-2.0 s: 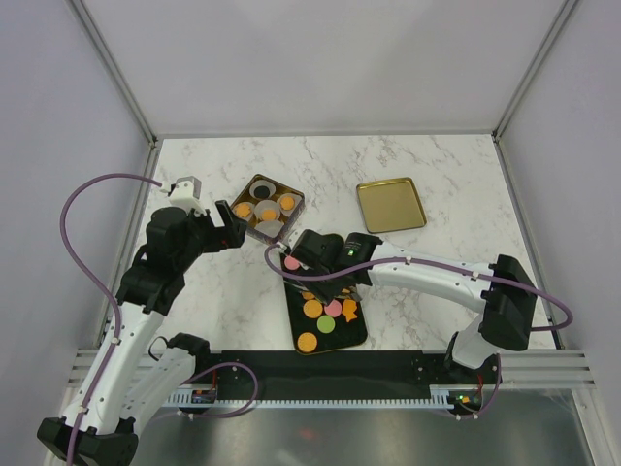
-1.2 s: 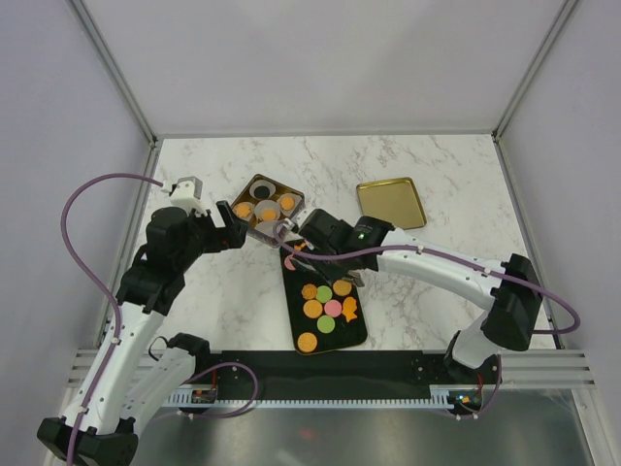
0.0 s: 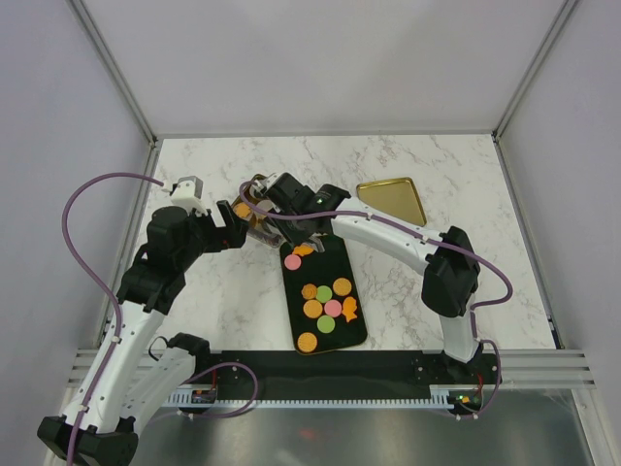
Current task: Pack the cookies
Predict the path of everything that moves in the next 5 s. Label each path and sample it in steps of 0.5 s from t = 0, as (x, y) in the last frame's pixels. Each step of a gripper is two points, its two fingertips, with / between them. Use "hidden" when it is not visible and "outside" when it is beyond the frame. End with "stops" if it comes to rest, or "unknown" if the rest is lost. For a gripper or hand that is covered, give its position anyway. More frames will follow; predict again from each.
metal tongs: (291, 234) (291, 236) (291, 236) (335, 202) (452, 200) (456, 219) (456, 231) stops
robot's left gripper: (214, 225)/(246, 222) (215, 225)/(246, 222) (215, 226)/(247, 223) (215, 226)/(247, 223) (224, 227)/(254, 225) (234, 229)/(263, 228) (240, 231)/(268, 231) stops
robot's right gripper: (291, 239)/(300, 232) (291, 242)/(302, 233) (290, 243)/(302, 233) (313, 219)/(326, 211) (445, 202)/(460, 208) (442, 222)/(460, 230) (446, 223)/(471, 236) (419, 178)/(437, 184) (410, 193)/(423, 195) (411, 197)/(423, 199) (417, 200)/(429, 202)

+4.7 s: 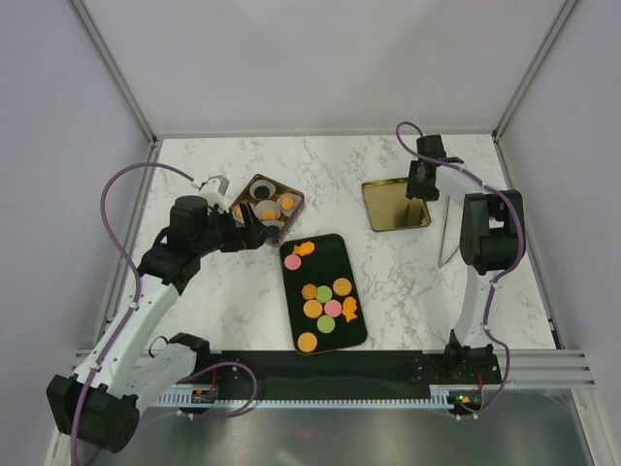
Santa tin lid with gold inside: (396, 204) (401, 204) (399, 204) (394, 203) (377, 195) (344, 176) (319, 186) (313, 186) (305, 187) stops
robot's left gripper: (242, 233)/(270, 231) (242, 233)/(270, 231) (242, 233)/(270, 231) (251, 232)/(277, 228) (276, 225)/(299, 216) (285, 200)/(307, 191) (293, 193)/(302, 189) (294, 191)/(296, 190) (284, 195)/(286, 194) (285, 199)/(287, 197) (281, 197)/(290, 190)
robot's right gripper: (413, 198)/(425, 199) (417, 198)/(429, 200) (423, 195)/(435, 197) (419, 203)/(423, 204) (410, 202)/(410, 202) (371, 180)/(371, 180) (348, 189)/(348, 189) (337, 193)/(357, 190) (299, 240)/(318, 216) (300, 228)/(311, 207) (302, 212)/(302, 212)

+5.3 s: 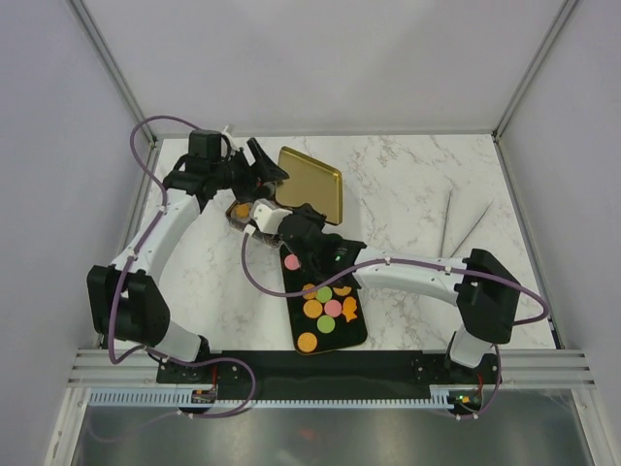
dark round sandwich cookie: hidden (272, 230) (272, 230) (275, 231) (291, 230) (308, 227) (308, 227) (308, 227) hidden hidden hidden
Santa tin lid with gold inside: (310, 184) (312, 161) (299, 161) (293, 165) (295, 168) (302, 174) (296, 184) (287, 194) (288, 200) stops
square cookie tin: (266, 210) (266, 210) (266, 210) (268, 211) (278, 213) (291, 213) stops
robot's left gripper: (266, 191)/(285, 175) (198, 181)/(210, 167) (207, 208)/(210, 205) (226, 216)/(228, 214) (243, 222)/(245, 221) (256, 226)/(258, 224) (223, 219)/(234, 203) (238, 209)/(254, 189) (255, 211)/(271, 194) (258, 211)/(276, 196) (258, 212)/(276, 197)
robot's right gripper: (305, 205)/(306, 204) (310, 175)/(311, 174) (301, 161)/(302, 161) (299, 162)/(300, 162) (304, 163)/(305, 164) (314, 171)/(314, 172) (308, 180)/(308, 180) (301, 190)/(301, 190) (301, 195)/(301, 196) (308, 193)/(308, 194) (308, 196)/(307, 196)

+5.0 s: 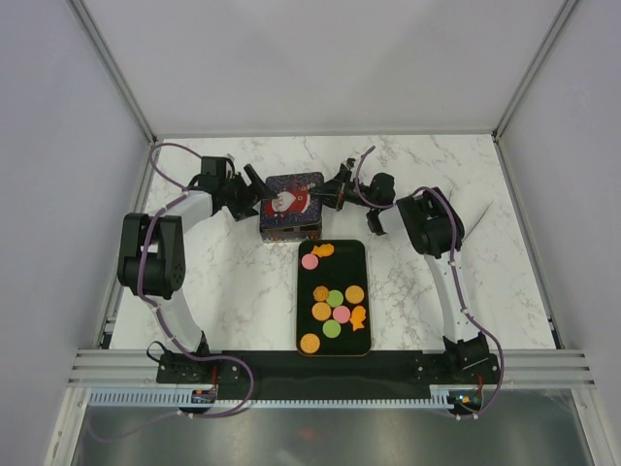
Santa tin lid with gold inside: (292, 201) (289, 202) (287, 204) (286, 203) (284, 201) (285, 199) (284, 193) (282, 188) (281, 192) (285, 200) (291, 201)
robot's left gripper: (258, 212)/(276, 196) (257, 211)/(275, 196) (257, 210)/(275, 195) (256, 210)/(275, 194) (255, 210)/(274, 195) (255, 209)/(274, 194) (254, 207)/(274, 192) (248, 197)/(268, 182) (248, 204)/(268, 189) (253, 210)/(273, 195) (255, 209)/(276, 195)
robot's right gripper: (307, 195)/(307, 196) (304, 197)/(304, 198) (301, 196)/(301, 197) (300, 197)/(300, 198) (300, 197)/(300, 198) (300, 194)/(300, 195) (300, 189)/(300, 189) (298, 182)/(298, 182) (296, 191)/(296, 192) (301, 197)/(300, 199) (312, 196)/(312, 199)

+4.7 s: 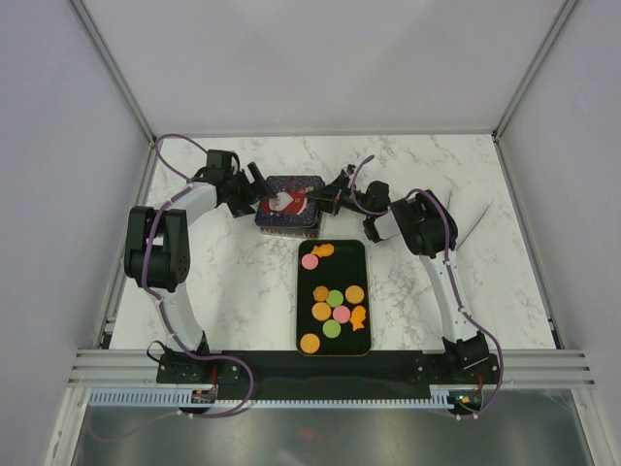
robot's left gripper: (255, 210)/(275, 196) (256, 209)/(277, 196) (260, 208)/(281, 195) (265, 204)/(287, 193) (267, 202)/(290, 194) (267, 201)/(290, 193) (266, 198)/(290, 190) (268, 196)/(291, 189) (267, 197)/(291, 189) (263, 198)/(288, 191) (258, 208)/(283, 200)
robot's right gripper: (306, 197)/(306, 199) (318, 195)/(317, 200) (325, 199)/(325, 204) (328, 199)/(329, 206) (326, 198)/(331, 208) (321, 199)/(329, 209) (318, 199)/(327, 208) stops

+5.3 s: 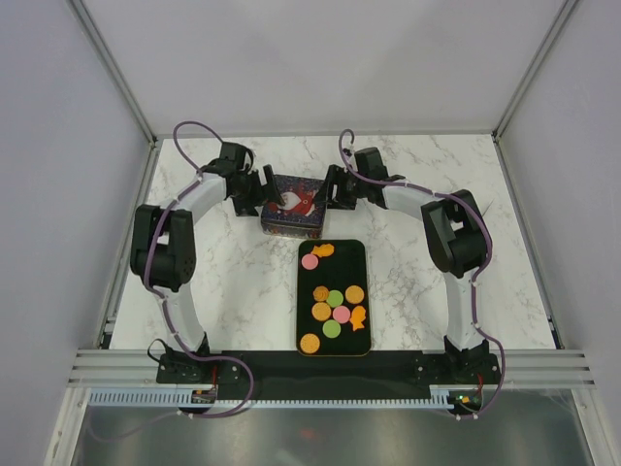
Santa tin lid with gold inside: (295, 201) (293, 203) (294, 203) (294, 203) (295, 202) (300, 197) stops
square cookie tin: (295, 208) (293, 209) (294, 209) (294, 209) (295, 208) (300, 203) stops
robot's left gripper: (259, 214)/(284, 204) (258, 229)/(282, 218) (261, 224)/(282, 210) (261, 224)/(280, 211) (262, 222)/(279, 210) (264, 208)/(280, 198) (265, 195)/(276, 190) (264, 195)/(277, 189) (262, 199)/(284, 189) (269, 224)/(289, 210) (277, 213)/(294, 199)
robot's right gripper: (314, 202)/(328, 206) (312, 204)/(327, 207) (310, 207)/(326, 210) (308, 211)/(325, 211) (307, 215)/(325, 213) (308, 218)/(328, 216) (324, 165)/(345, 164) (316, 180)/(335, 180) (316, 186)/(334, 186) (317, 188)/(335, 187) (317, 192)/(335, 191)

